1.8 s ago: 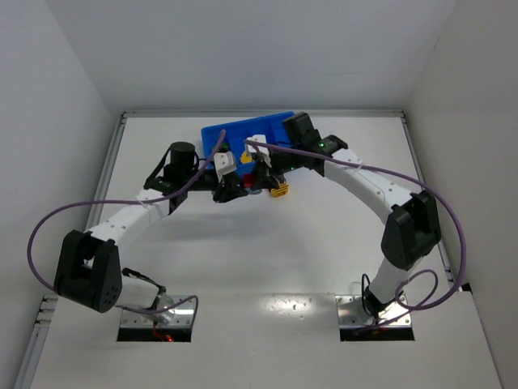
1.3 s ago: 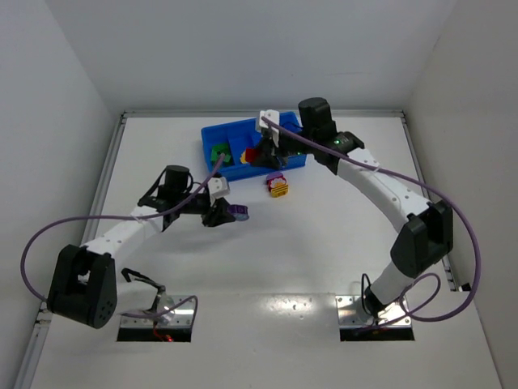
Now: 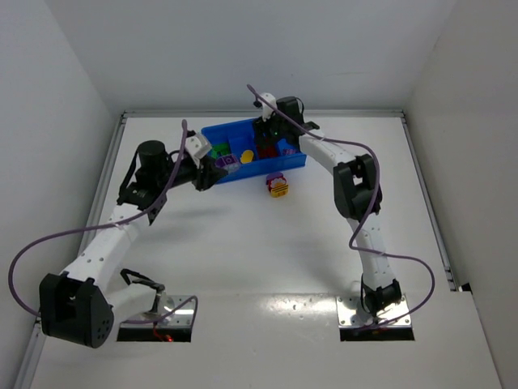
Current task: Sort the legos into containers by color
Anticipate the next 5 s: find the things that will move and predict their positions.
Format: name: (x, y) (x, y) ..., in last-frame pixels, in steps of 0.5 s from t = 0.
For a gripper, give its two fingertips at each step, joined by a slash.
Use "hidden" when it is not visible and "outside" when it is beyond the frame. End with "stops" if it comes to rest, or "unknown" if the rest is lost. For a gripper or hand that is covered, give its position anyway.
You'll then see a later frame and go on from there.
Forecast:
plain red lego brick: (261, 135) (261, 147) stops
rounded purple lego with pale blue print: (228, 163) (238, 121) (278, 128) (287, 137) (288, 139) (288, 139) (288, 139) hidden (288, 139) stops
robot's left gripper: (221, 163)/(227, 171) (231, 123)/(238, 129) (274, 125)/(280, 130) (281, 140)/(288, 145) (271, 133)/(286, 141) (203, 95)/(228, 99) (191, 123)/(214, 123) (190, 123)/(214, 123) (191, 126)/(215, 125) (210, 146)/(228, 148) (237, 163)/(249, 167)
robot's right gripper: (256, 141)/(267, 133) (279, 124)/(294, 116) (325, 131)/(345, 123) (328, 147)/(347, 140) (309, 167)/(326, 159) (279, 190)/(297, 183) (267, 182)/(290, 173) (264, 186)/(286, 177) (269, 187)/(284, 181) (273, 190)/(287, 181) (270, 186)/(279, 170)

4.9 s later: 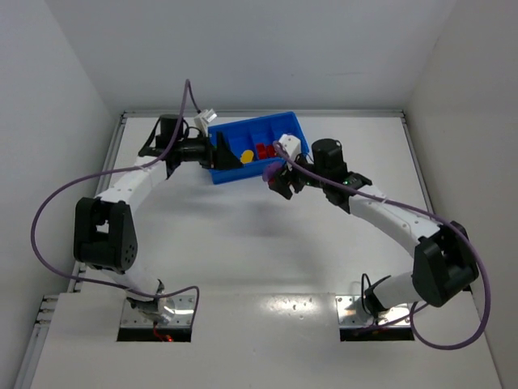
plain light purple lego: (272, 171) (269, 169) (261, 162) (257, 154) (256, 142) (268, 126) (287, 139) (291, 150) stops
red lego with flower print: (278, 178) (274, 177) (269, 172) hidden hidden hidden hidden (304, 165) (297, 141) (291, 130) (289, 129)
yellow lego with black stripes: hidden hidden hidden hidden hidden hidden hidden (303, 173) (291, 147) (284, 137) (281, 136)
robot's left gripper: (231, 162)/(243, 165) (245, 168)/(256, 173) (251, 168)/(261, 173) (258, 171)/(261, 173) (256, 163)/(259, 165) (270, 126)/(275, 128) (284, 144)/(290, 145) (272, 147)/(287, 150) (253, 140)/(267, 154) (259, 137)/(273, 145) (267, 138)/(281, 144)
robot's right gripper: (270, 185)/(280, 169) (268, 184)/(278, 167) (262, 183)/(271, 166) (259, 182)/(268, 164) (282, 201)/(292, 184) (310, 197)/(325, 185) (312, 183)/(329, 174) (294, 168)/(311, 165) (283, 135)/(296, 143) (277, 124)/(291, 134) (274, 123)/(288, 132)

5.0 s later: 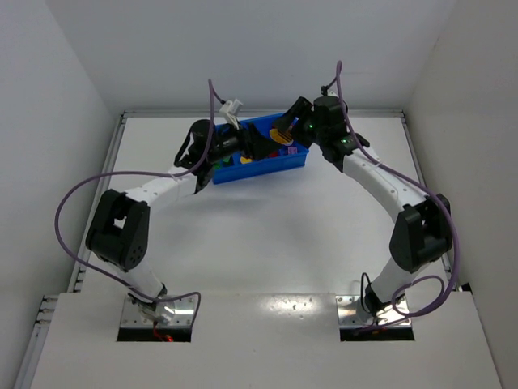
red lego with flower print: (289, 129) (288, 128) (288, 128) (282, 128) (295, 109) (312, 126) (315, 129) (299, 128) (273, 115) (262, 127) (261, 134)
yellow lego with black stripes: (281, 136) (280, 135) (280, 135) (275, 136) (270, 150) (252, 132) (241, 139) (236, 143) stops
robot's left gripper: (267, 138)/(281, 144) (271, 132)/(284, 138) (275, 131)/(280, 133) (270, 134)/(276, 135) (266, 149)/(272, 150) (244, 121)/(253, 122) (235, 136)/(247, 137) (224, 126)/(248, 126) (177, 108)/(204, 107) (180, 122)/(206, 123) (178, 125)/(204, 125)
robot's right gripper: (274, 123)/(288, 132) (272, 123)/(286, 133) (272, 122)/(285, 132) (269, 122)/(283, 132) (289, 99)/(303, 109) (304, 124)/(321, 129) (304, 124)/(322, 128) (288, 130)/(304, 131) (259, 115)/(274, 114) (254, 129)/(269, 127) (252, 129)/(273, 125)

